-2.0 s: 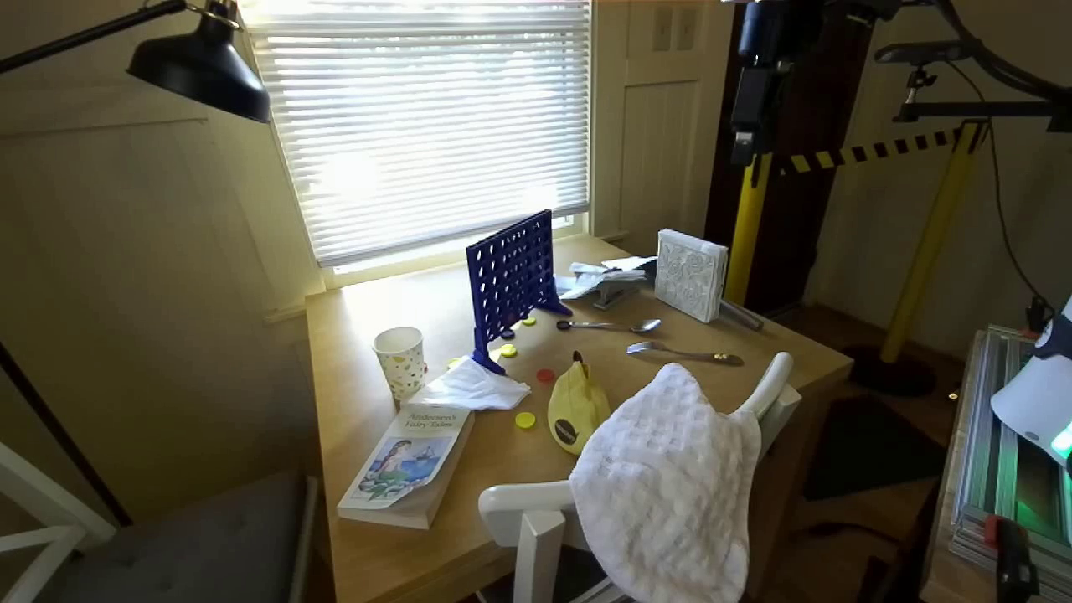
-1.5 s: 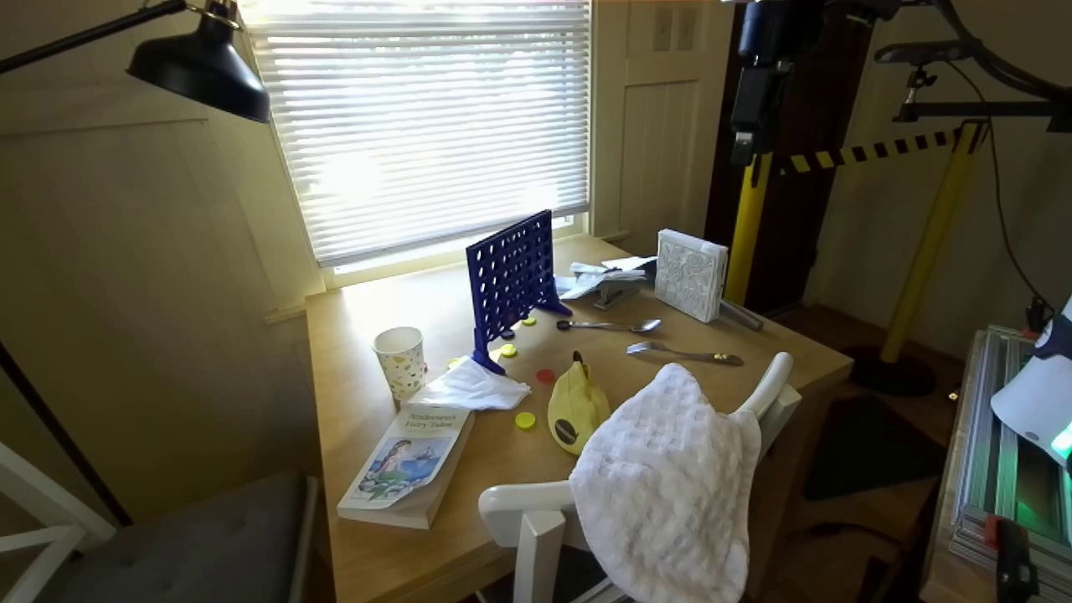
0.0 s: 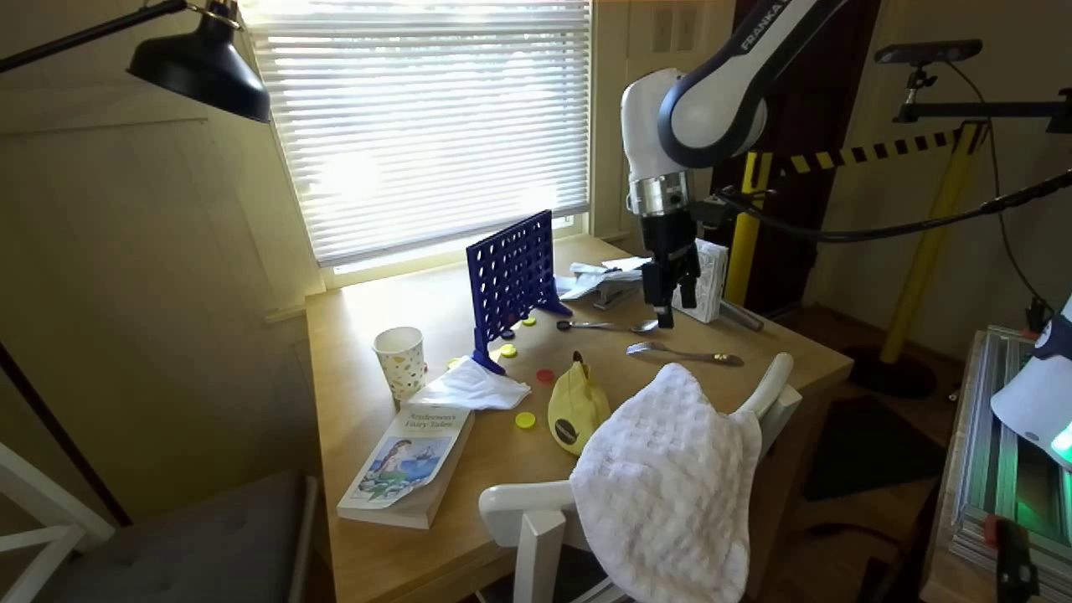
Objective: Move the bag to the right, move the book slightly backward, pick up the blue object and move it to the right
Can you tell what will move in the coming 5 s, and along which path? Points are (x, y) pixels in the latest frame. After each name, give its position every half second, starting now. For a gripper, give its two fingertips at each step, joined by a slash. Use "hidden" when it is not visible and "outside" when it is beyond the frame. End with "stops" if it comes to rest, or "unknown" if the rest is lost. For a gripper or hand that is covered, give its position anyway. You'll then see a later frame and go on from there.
yellow banana-shaped bag: (578, 409) (578, 409) (578, 409) (578, 407) (585, 399) (638, 353) (673, 364) (707, 379) (672, 324) (658, 307) (635, 245)
gripper: (689, 305)/(667, 324) (672, 313)/(646, 330) (628, 365)/(585, 372) (598, 410)/(564, 412) (590, 393)/(582, 394) (634, 341)/(630, 342) (685, 346)/(682, 349) (708, 390)/(705, 394) (668, 317)/(665, 320) (660, 300)/(656, 302) (635, 241)/(632, 242)

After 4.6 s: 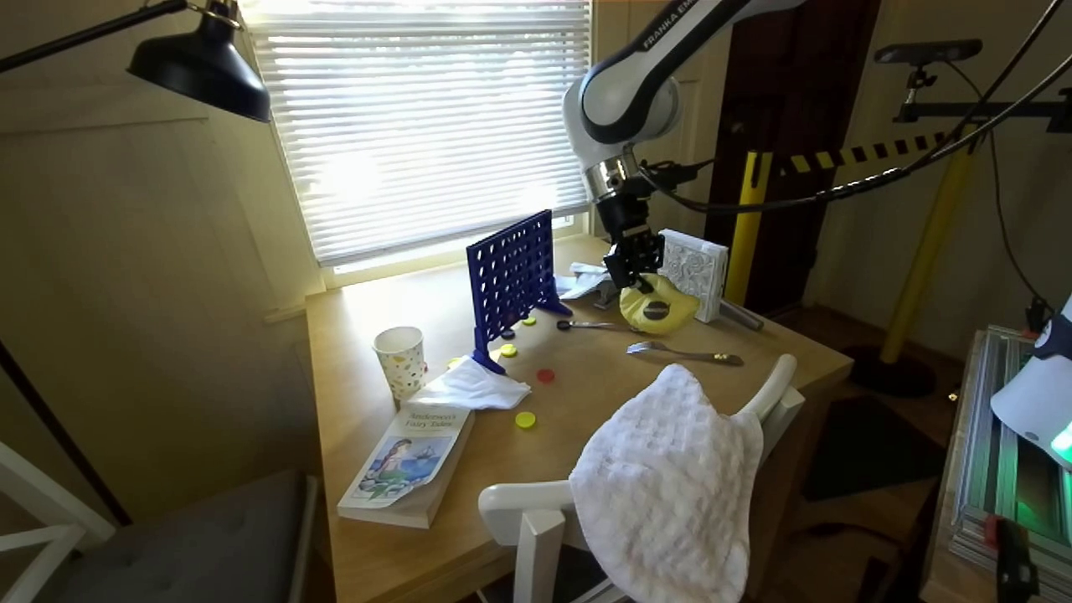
yellow banana-shaped bag: (657, 305) (630, 232) (610, 205) (590, 209) (581, 226) (586, 247) (589, 264) stops
gripper: (655, 296)/(652, 298) (630, 225)/(627, 226) (615, 199)/(611, 200) (595, 198)/(591, 198) (582, 224)/(578, 224) (594, 237)/(590, 236) (595, 216)/(573, 214) (616, 168)/(580, 169) (648, 168)/(610, 171) (666, 190)/(630, 193) (674, 192)/(639, 197)

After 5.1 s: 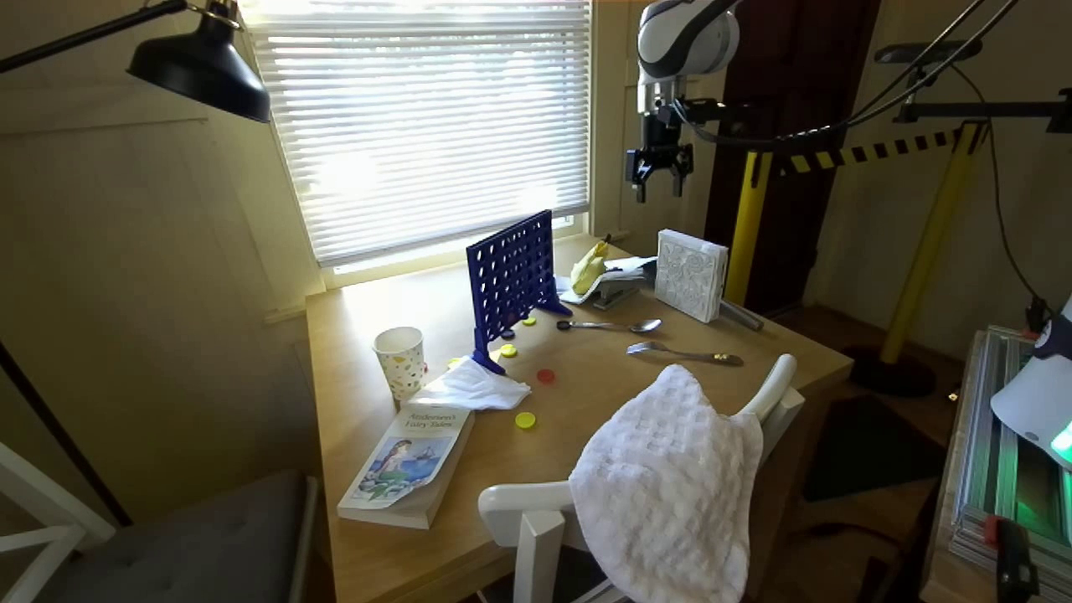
white patterned book: (690, 275) (690, 275) (690, 275) (690, 275) (690, 275) (690, 275) (690, 275) (690, 275) (696, 271) (719, 258) (742, 245)
gripper: (677, 194)/(643, 201) (726, 207)/(705, 214) (737, 216)/(719, 223) (711, 219)/(689, 229) (695, 231)/(666, 241) (703, 229)/(672, 237) (705, 240)/(675, 249) (699, 256)/(674, 265) (683, 260)/(674, 263) (683, 257)/(676, 259) (721, 230)/(717, 233)

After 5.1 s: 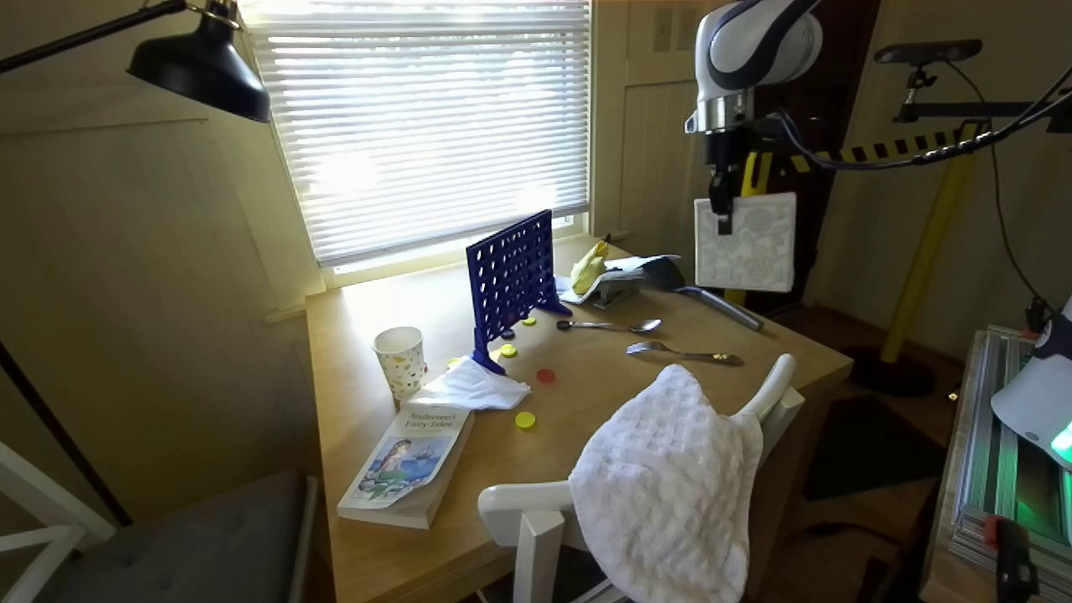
white patterned book: (745, 243) (785, 234) (809, 249) (858, 277) (811, 269) (764, 261) (746, 269) (753, 291) (760, 312) (763, 332) (762, 340)
gripper: (729, 230)/(726, 233) (765, 224)/(764, 226) (776, 243)/(779, 245) (845, 269)/(855, 273) (796, 248)/(807, 252) (730, 245)/(739, 251) (740, 253)/(746, 259) (737, 271)/(745, 277) (741, 300)/(750, 306) (748, 320)/(756, 326) (740, 320)/(763, 333)

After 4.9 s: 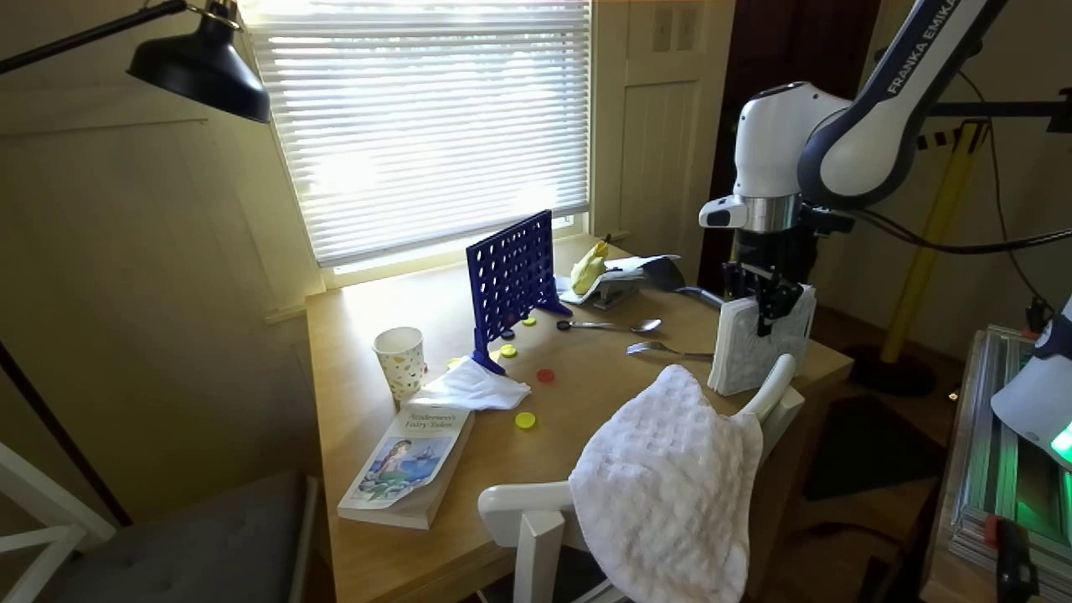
gripper: (744, 322)/(761, 333) (724, 304)/(762, 325) (691, 251)/(729, 280) (675, 209)/(696, 245) (675, 198)/(688, 234) (637, 149)/(629, 179) (546, 151)/(549, 182) (523, 174)/(530, 201) (513, 193)/(531, 209) (531, 192)/(560, 196) (509, 213)/(549, 218)

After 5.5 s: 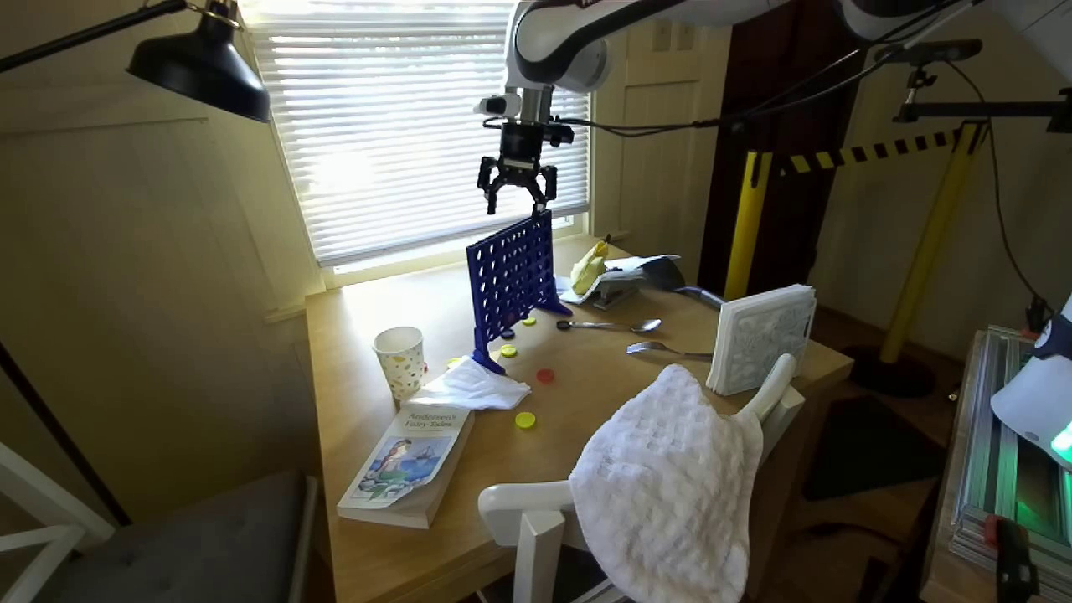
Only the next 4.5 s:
blue Connect Four grid: (513, 283) (512, 283) (510, 281) (515, 269) (558, 251) (571, 246) (569, 246) (564, 244) (559, 240) (553, 235)
gripper: (495, 215)/(535, 223) (499, 231)/(530, 238) (507, 239)/(518, 242) (508, 220)/(514, 221) (547, 185)/(555, 184) (557, 185)/(566, 183) (555, 186)/(564, 184) (551, 184)/(559, 182) (548, 181)/(556, 180) (543, 179)/(551, 178)

